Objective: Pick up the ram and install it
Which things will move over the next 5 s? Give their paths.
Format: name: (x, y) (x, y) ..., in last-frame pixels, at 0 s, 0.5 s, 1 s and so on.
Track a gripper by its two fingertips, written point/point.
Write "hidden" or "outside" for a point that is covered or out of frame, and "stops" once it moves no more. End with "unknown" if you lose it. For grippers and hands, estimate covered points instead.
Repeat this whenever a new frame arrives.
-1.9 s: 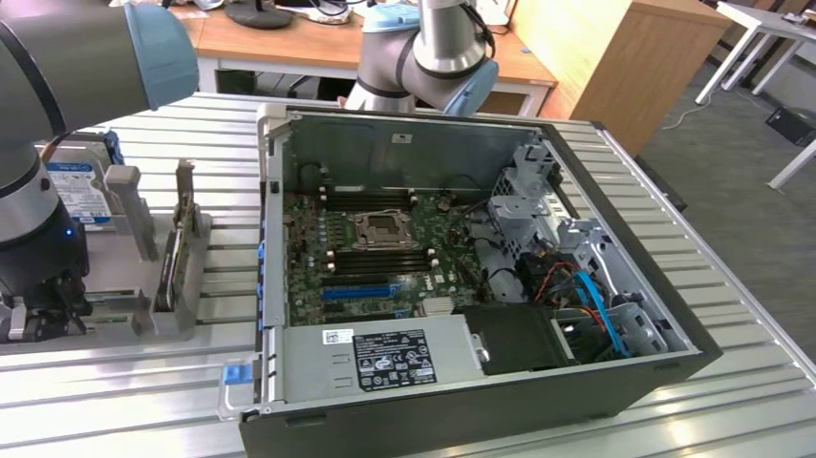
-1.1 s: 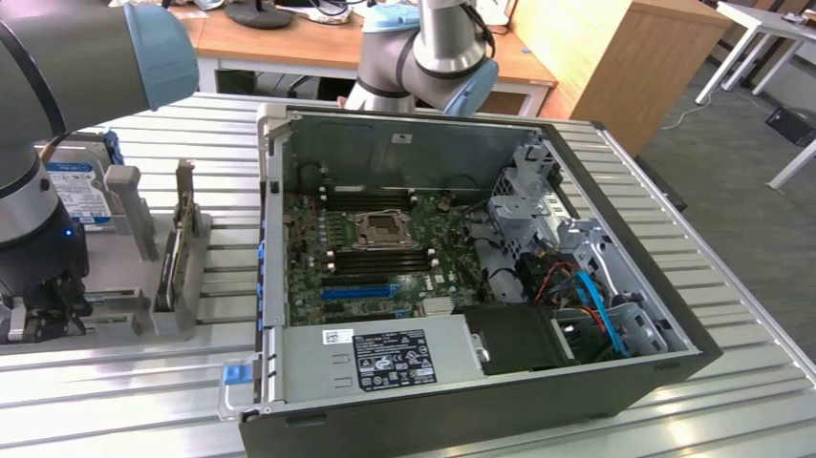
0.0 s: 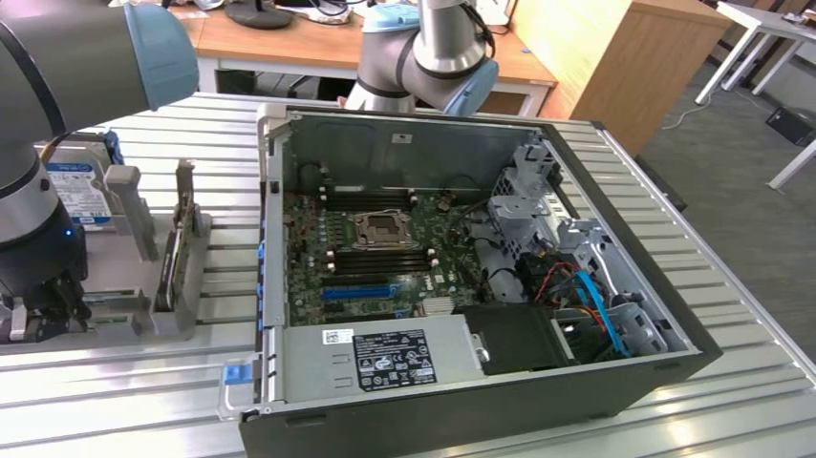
green RAM stick: (61, 323) (61, 323) (61, 323) (61, 323) (61, 323) (61, 323) (61, 323) (58, 320) (53, 314) (47, 307) (42, 299)
black robot gripper: (77, 326)/(82, 318) (77, 325)/(81, 318) (78, 324)/(81, 319) (79, 324)/(81, 319) (79, 323)/(80, 319) (79, 323)/(80, 319) (78, 322)/(80, 318) (75, 318)/(77, 314) (71, 312)/(73, 308) (66, 305)/(69, 301) (59, 297)/(62, 293)

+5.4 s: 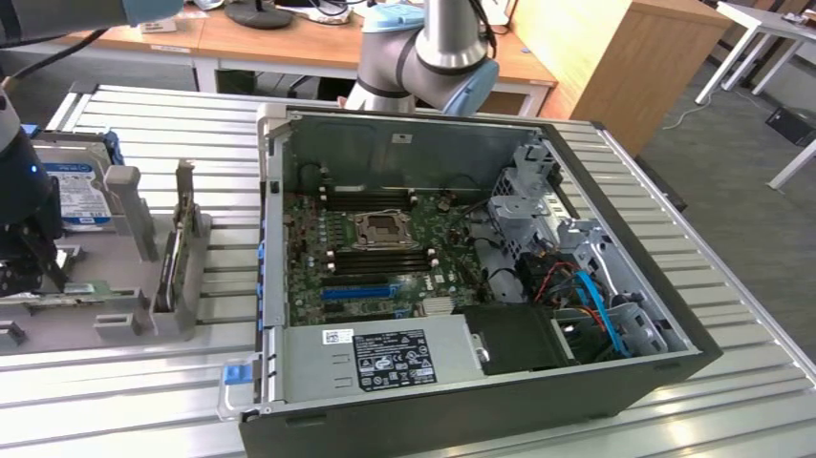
green RAM stick: (37, 293) (31, 282) (25, 271) (19, 260) (13, 248) (7, 235) (7, 223) (6, 210) (5, 199) (4, 190) (4, 185)
black robot gripper: (54, 290)/(56, 286) (46, 279)/(49, 276) (39, 269)/(42, 265) (32, 258)/(35, 254) (24, 246)/(27, 242) (16, 234)/(19, 230) (10, 220)/(12, 216) (3, 206)/(5, 203) outside outside outside

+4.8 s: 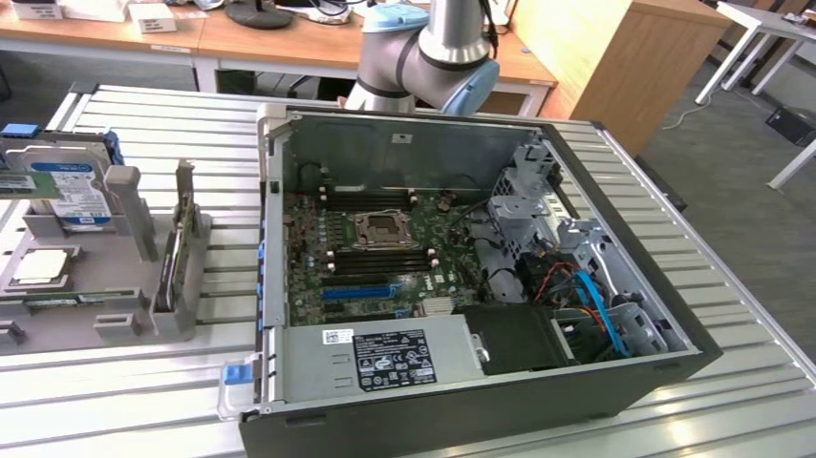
green RAM stick: (4, 186) (4, 185) (4, 184) (5, 184) (10, 184) (31, 184) (54, 184) (79, 184) (104, 185) (128, 185) (153, 185)
black robot gripper: outside outside outside (13, 182)/(15, 178) (32, 183)/(34, 179) (57, 183)/(60, 179) (82, 183)/(84, 179) (106, 183)/(108, 179) (131, 184)/(134, 180) (157, 184)/(159, 180) (182, 184)/(184, 180)

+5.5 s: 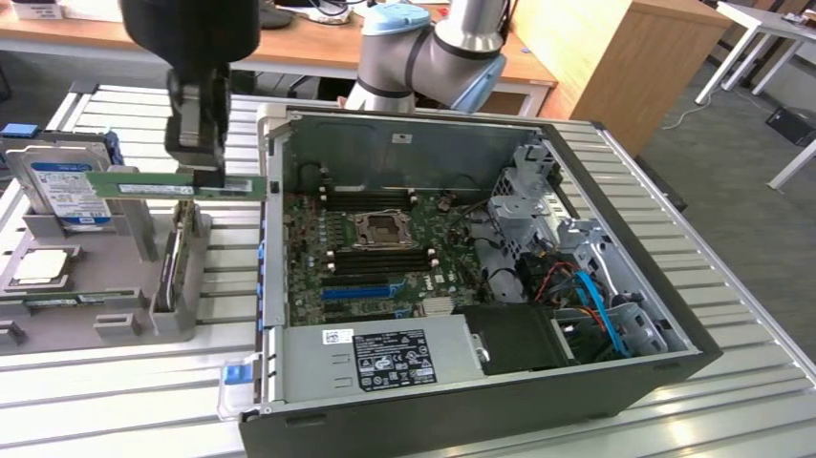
green RAM stick: (177, 186) (203, 186) (228, 187) (254, 187) (279, 188) (302, 188) (324, 188) (347, 189) (368, 190) (388, 190) (403, 190)
black robot gripper: (208, 184)/(209, 181) (233, 185)/(235, 181) (259, 185)/(260, 181) (284, 186)/(286, 182) (309, 187)/(309, 183) (333, 187)/(333, 183) (355, 187)/(355, 183) (377, 187)/(377, 183) (399, 187)/(399, 184) (420, 188)/(420, 184) (434, 188)/(434, 184)

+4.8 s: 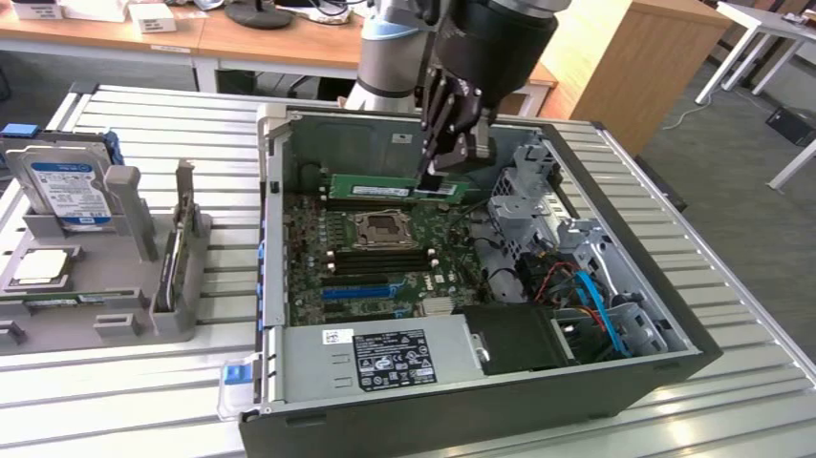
green RAM stick: (398, 190) (411, 190) (418, 190) (421, 191) (422, 192) (423, 193) (423, 189) (422, 186) (421, 183) (418, 179) (416, 174)
black robot gripper: (428, 188)/(428, 184) (441, 188)/(441, 184) (448, 188)/(448, 184) (450, 188)/(450, 184) (452, 189)/(452, 185) (454, 189)/(454, 185) (452, 186)/(452, 182) (451, 183)/(451, 179) (449, 180)/(449, 176) (446, 177)/(446, 173) (444, 173)/(444, 169)

